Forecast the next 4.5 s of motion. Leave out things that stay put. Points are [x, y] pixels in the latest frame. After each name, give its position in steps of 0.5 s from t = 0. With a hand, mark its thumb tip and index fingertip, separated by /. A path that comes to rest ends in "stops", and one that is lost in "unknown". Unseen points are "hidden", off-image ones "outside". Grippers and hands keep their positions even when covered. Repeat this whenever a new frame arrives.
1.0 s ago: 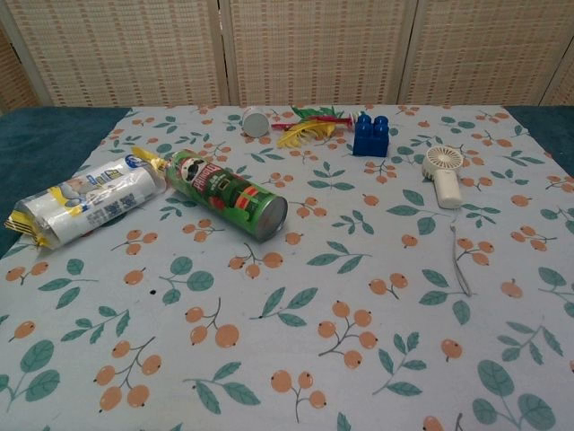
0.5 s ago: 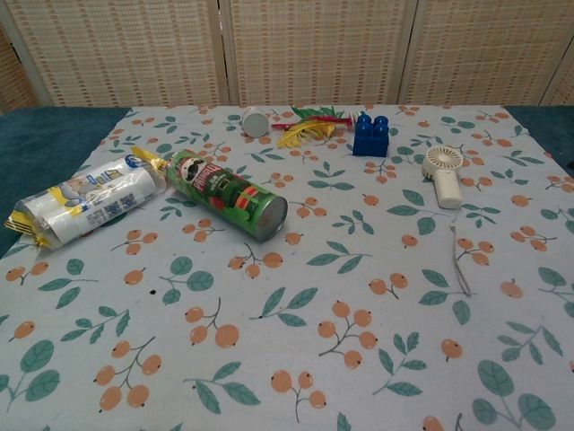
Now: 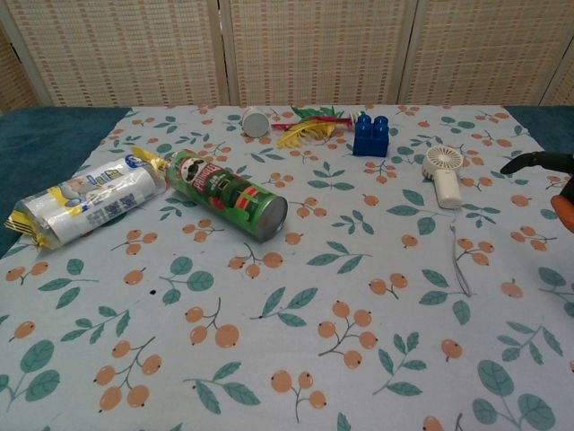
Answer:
robot hand: [553, 198]/[501, 171] [502, 176]/[465, 154] [488, 175]/[459, 159] [476, 183]/[449, 167] [471, 181]/[445, 165] [468, 186]/[442, 170] [470, 185]/[444, 170] [472, 188]/[447, 170] [483, 189]/[458, 168] [522, 173]/[479, 147]

